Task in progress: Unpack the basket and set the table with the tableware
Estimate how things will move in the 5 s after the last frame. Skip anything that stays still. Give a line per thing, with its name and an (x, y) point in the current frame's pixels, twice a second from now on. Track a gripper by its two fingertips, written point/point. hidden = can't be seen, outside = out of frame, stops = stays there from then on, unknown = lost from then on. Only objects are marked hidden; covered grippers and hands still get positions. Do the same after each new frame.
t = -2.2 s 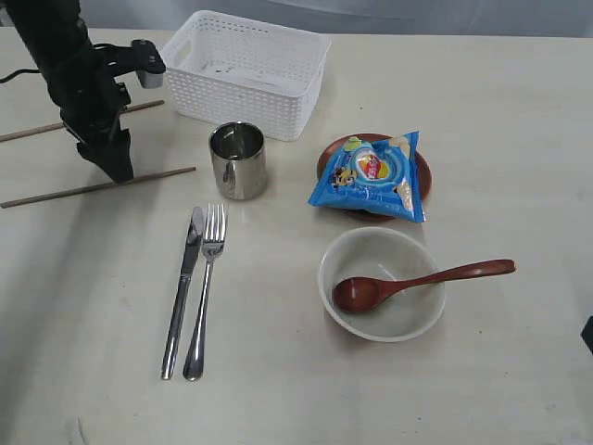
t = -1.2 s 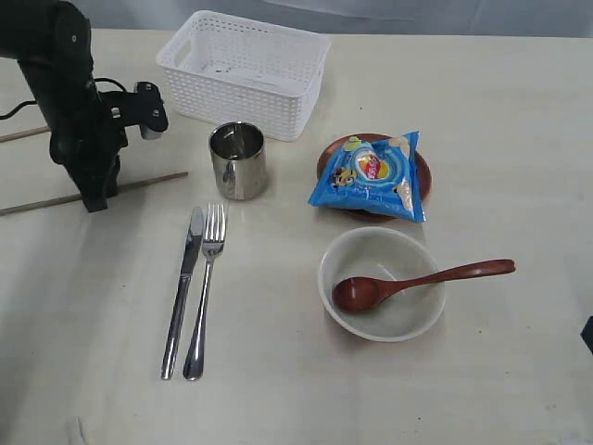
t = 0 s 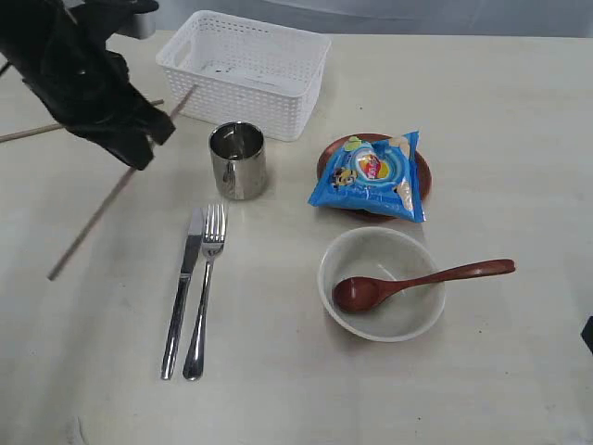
wooden chopstick: (123, 182) (328, 249) (355, 266) (382, 282) (404, 295) (401, 295) stops
dark red wooden spoon: (417, 283) (417, 283) (418, 287) (420, 291) stops
robot's left gripper: (147, 162)/(150, 164) (343, 218)/(349, 218) (427, 282)/(433, 282) (430, 273)/(435, 273) (419, 270)/(424, 270) (401, 263)/(439, 266) (247, 117)/(286, 133) (46, 56)/(81, 70) (76, 107)/(92, 128) (87, 98)/(104, 116) (84, 106)/(99, 122)

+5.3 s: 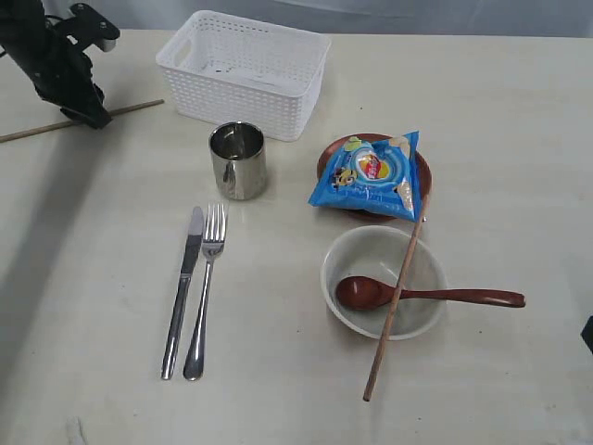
wooden chopstick: (398, 296) (398, 296) (398, 296) (398, 296) (398, 296) (398, 296) (398, 296) (398, 296) (398, 296) (398, 296) (426, 309)
wooden chopstick: (74, 122) (72, 134) (71, 153) (73, 166) (74, 166) (81, 163) (70, 141) (129, 126) (300, 240) (370, 286) (386, 293)
robot's left gripper: (87, 111)/(102, 127) (93, 129)/(95, 131) (84, 145)/(85, 146) (83, 144)/(105, 151) (70, 163)/(95, 175) (84, 171)/(87, 172) (71, 149)/(75, 150) (102, 116)/(107, 117) (318, 236)/(324, 237) (389, 283)/(394, 284) (398, 296)/(403, 297)

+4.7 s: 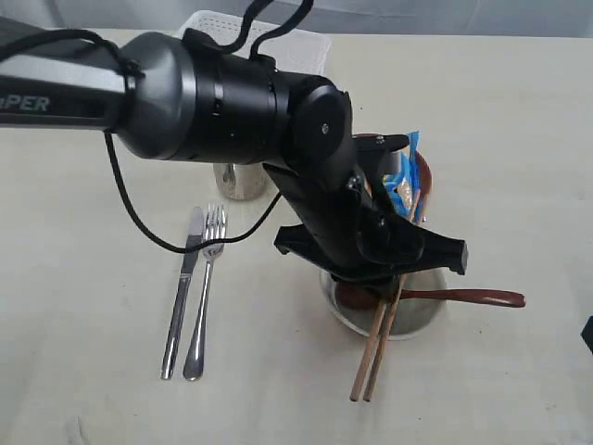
wooden chopstick: (398, 296) (433, 313) (434, 313) (434, 313) (434, 313) (434, 313) (434, 313) (435, 316) stops
wooden chopstick: (385, 295) (387, 292) (388, 292) (388, 292) (388, 292) (387, 292) (383, 287) (378, 283) stops
robot's left gripper: (396, 298)/(401, 298) (396, 294)/(404, 295) (384, 281)/(432, 286) (391, 261)/(453, 274) (378, 225)/(440, 256) (410, 285)/(473, 320) (404, 279)/(459, 314) (414, 299)/(468, 328) (416, 252)/(471, 282) (394, 260)/(438, 287) (382, 261)/(382, 261)

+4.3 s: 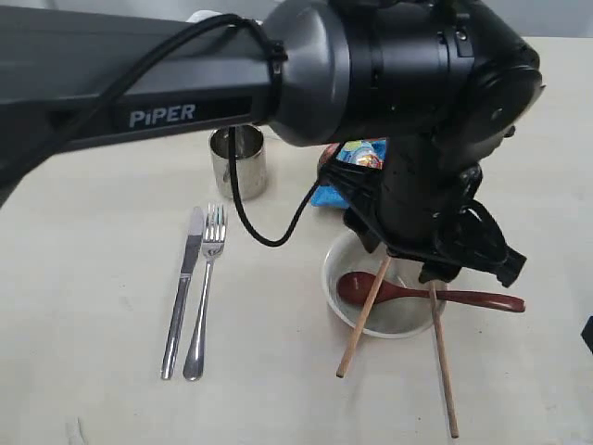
wooden chopstick: (379, 280) (379, 280) (380, 281) (405, 295) (421, 299) stops
robot's left gripper: (384, 251)/(436, 282) (395, 254)/(396, 255) (380, 279)/(380, 279) (400, 312)/(400, 312) (426, 329)/(426, 329) (463, 244)/(463, 244) (537, 167)/(537, 167) (529, 412)/(529, 412) outside outside outside

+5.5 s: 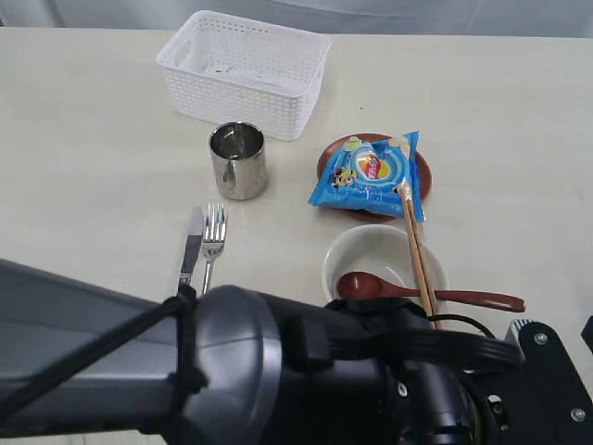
wooden chopstick: (437, 319) (435, 310) stops
robot's left gripper: outside outside outside (447, 443)/(447, 443) (475, 390)/(475, 390) (307, 91)/(307, 91) outside outside outside outside outside

